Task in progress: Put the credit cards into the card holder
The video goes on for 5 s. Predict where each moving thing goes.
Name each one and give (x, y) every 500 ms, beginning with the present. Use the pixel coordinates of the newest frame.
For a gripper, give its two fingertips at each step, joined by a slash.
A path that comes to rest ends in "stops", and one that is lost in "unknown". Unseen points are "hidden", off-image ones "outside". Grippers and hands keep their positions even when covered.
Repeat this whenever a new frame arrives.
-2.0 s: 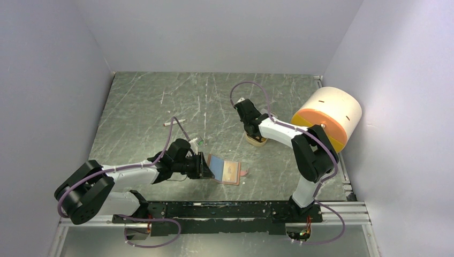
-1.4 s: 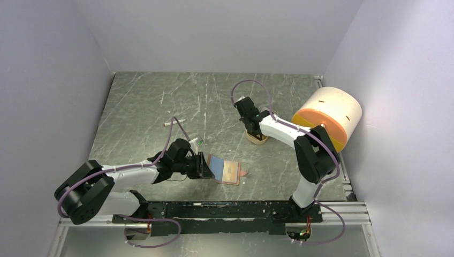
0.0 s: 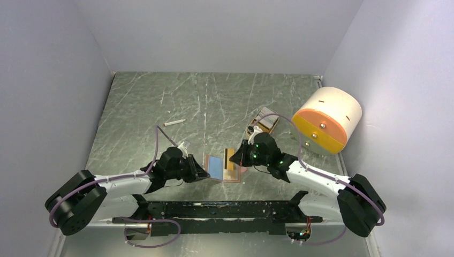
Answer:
gold credit card with black stripe: (230, 159) (229, 163) (227, 165) (227, 168) (226, 171) (224, 173) (222, 173) (220, 172) (218, 172) stops
robot's right gripper: (230, 159)/(231, 159) (228, 163)/(228, 163) (229, 165)/(229, 165) (227, 167)/(227, 167) (226, 170)/(226, 170) (224, 173)/(224, 173) (221, 172)/(223, 173) (224, 170)/(228, 171) (218, 170)/(222, 172) stops

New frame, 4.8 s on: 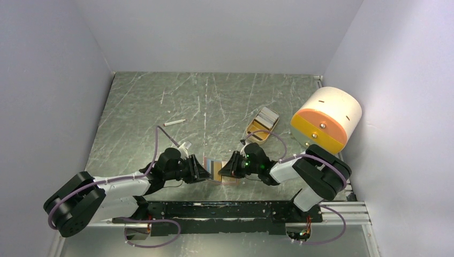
robot's left gripper: (209, 177)/(212, 176) (212, 173)/(212, 173) (212, 172)/(215, 171) (215, 169)/(216, 168) (216, 169)/(216, 169) (216, 169)/(217, 169) (214, 170)/(216, 169) (214, 171)/(217, 170) (218, 169)/(219, 169) stops
robot's right gripper: (219, 172)/(220, 173) (222, 170)/(224, 171) (222, 169)/(223, 169) (221, 169)/(223, 169) (221, 169)/(223, 169) (221, 169)/(222, 169) (220, 169)/(223, 169) (220, 168)/(223, 168) (220, 166)/(225, 166) (220, 159)/(229, 160) (217, 163)/(226, 163)

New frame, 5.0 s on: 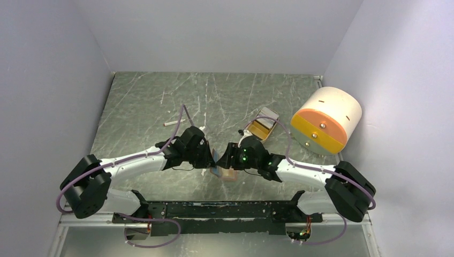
robot's left gripper: (216, 166)/(216, 166) (216, 167)/(216, 167) (217, 168)/(217, 168) (217, 171)/(217, 171) (218, 170)/(219, 170) (209, 172)/(213, 172) (213, 173)/(214, 172) stops
robot's right gripper: (217, 163)/(226, 164) (225, 163)/(231, 163) (221, 165)/(223, 165) (226, 163)/(229, 164) (237, 138)/(249, 138) (249, 122)/(262, 117) (258, 123)/(270, 117) (259, 124)/(270, 116) (259, 125)/(269, 116) (260, 126)/(269, 117) (263, 125)/(269, 118)

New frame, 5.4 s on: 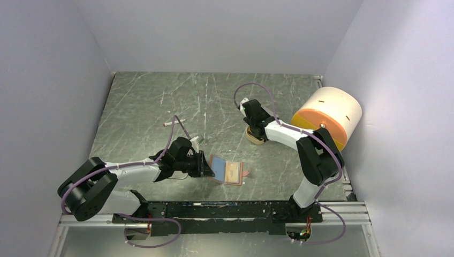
gold credit card with black stripe: hidden hidden hidden hidden hidden hidden (237, 136) (231, 155) (233, 162) (231, 163) (228, 167)
robot's right gripper: (263, 125)/(269, 119) (265, 124)/(269, 120) (265, 123)/(268, 120) (266, 123)/(268, 121) (266, 123)/(266, 122) (259, 120)/(259, 120) (241, 137)/(242, 137) (234, 158)/(234, 158) (237, 163)/(237, 163) (235, 164)/(235, 164) (233, 168)/(233, 169)

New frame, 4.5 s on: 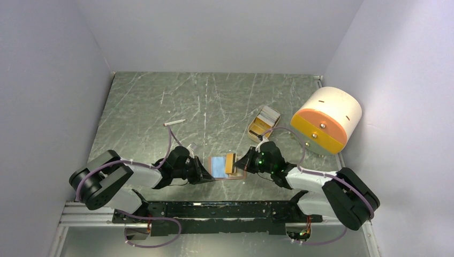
gold credit card with black stripe: (231, 163) (228, 167) (226, 167) (226, 168) (226, 168) (223, 168) (221, 168) (221, 168) (221, 166) (221, 164) hidden
robot's left gripper: (214, 179)/(214, 179) (214, 180)/(214, 180) (214, 179)/(214, 179) (216, 179)/(216, 179) (218, 179)/(218, 179) (219, 179)/(219, 179) (215, 178)/(215, 178) (213, 173)/(216, 172) (216, 169)/(216, 169) (218, 168)/(218, 168) (220, 169)/(222, 169)
robot's right gripper: (234, 164)/(234, 164) (232, 168)/(232, 168) (230, 167)/(232, 167) (229, 166)/(233, 167) (227, 166)/(233, 167) (224, 167)/(228, 168) (226, 163)/(229, 164) (226, 166)/(228, 166) stops

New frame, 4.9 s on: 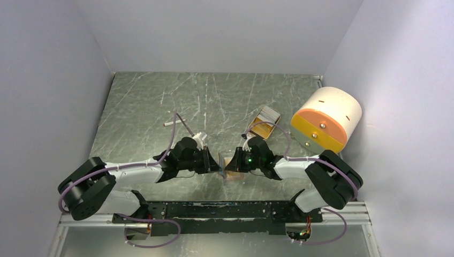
robot's right gripper: (225, 168)/(227, 169) (226, 169)/(227, 169) (227, 166)/(231, 166) (228, 166)/(231, 166) (232, 165)/(234, 165) (231, 165)/(233, 165) (235, 162)/(241, 162) (241, 133)/(252, 130) (260, 119)/(271, 114) (261, 123)/(270, 115) (262, 124)/(271, 115)

